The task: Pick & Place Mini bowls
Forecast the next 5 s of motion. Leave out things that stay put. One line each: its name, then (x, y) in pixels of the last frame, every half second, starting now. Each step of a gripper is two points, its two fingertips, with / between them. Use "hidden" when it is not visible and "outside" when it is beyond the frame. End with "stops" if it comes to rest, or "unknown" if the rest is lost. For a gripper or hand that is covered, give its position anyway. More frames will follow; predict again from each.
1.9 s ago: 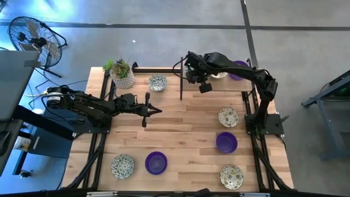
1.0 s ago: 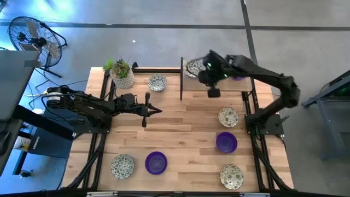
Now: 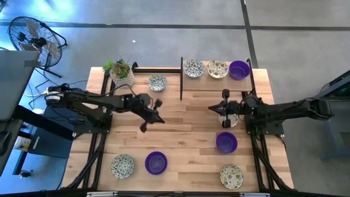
green leaf-patterned bowl: (122, 166) (122, 166) (122, 166) (122, 166) (118, 164) (128, 151) (158, 129) (178, 120) (180, 120) (174, 121) (173, 121)
robot's left gripper: (164, 123)/(164, 123) (141, 142)/(140, 144) (133, 152)/(129, 157) (131, 158)/(127, 162) (128, 159)/(128, 159) (130, 144)/(130, 144) (165, 115)/(165, 116) (182, 110)/(182, 110) (182, 110)/(182, 110) (174, 112)/(174, 112) (175, 111)/(175, 112)

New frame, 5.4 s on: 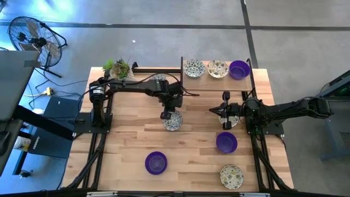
robot's left gripper: (174, 110)/(174, 111) (174, 111)/(173, 112) (172, 112)/(171, 113) (174, 107)/(172, 111) (170, 109)/(170, 110) (170, 110)/(170, 110) (166, 105)/(166, 105) (162, 104)/(162, 104) stops
robot's right gripper: (209, 110)/(209, 110) (209, 110)/(209, 110) (209, 110)/(209, 110) (209, 110)/(209, 110) (209, 111)/(209, 111) (205, 109)/(205, 109) (193, 111)/(193, 111) (190, 112)/(190, 109) (185, 121)/(185, 115) (184, 124)/(181, 119) (183, 123)/(180, 119)

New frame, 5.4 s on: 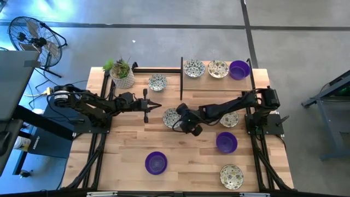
green leaf-patterned bowl: (173, 118) (178, 114) (182, 109) (187, 98) (193, 70) stops
robot's right gripper: (181, 123)/(179, 121) (181, 123)/(180, 122) (182, 124)/(182, 123) (190, 109)/(190, 108) (195, 79)/(195, 79) (198, 73)/(198, 72) stops

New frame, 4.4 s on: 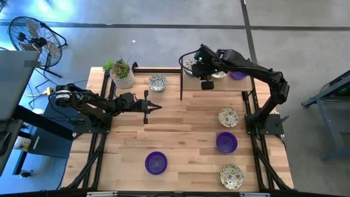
robot's right gripper: (198, 75)/(198, 72) (197, 73)/(197, 73) (196, 74)/(196, 74) (194, 76)/(194, 76) (189, 58)/(189, 58) (187, 56)/(187, 56) (189, 57)/(189, 57) (188, 56)/(188, 56) (192, 73)/(192, 73) (206, 102)/(206, 102) (221, 124)/(222, 123)

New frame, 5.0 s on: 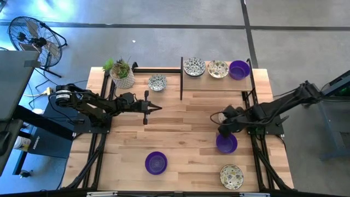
robot's right gripper: (221, 124)/(222, 123) (221, 125)/(224, 121) (222, 123)/(224, 120) (221, 121)/(222, 121) (209, 120)/(209, 119) (211, 120)/(211, 120) (211, 121)/(211, 121) (209, 119)/(209, 119) (217, 123)/(217, 123) (222, 117)/(222, 116) (220, 122)/(223, 119)

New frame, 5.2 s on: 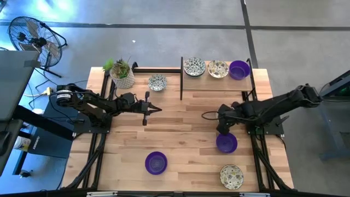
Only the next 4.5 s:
robot's right gripper: (220, 122)/(223, 118) (221, 120)/(225, 115) (220, 123)/(224, 117) (221, 122)/(225, 117) (218, 120)/(222, 114) (218, 122)/(222, 117) (216, 123)/(220, 117) (217, 123)/(221, 118) (219, 121)/(219, 121) (213, 122)/(213, 122)

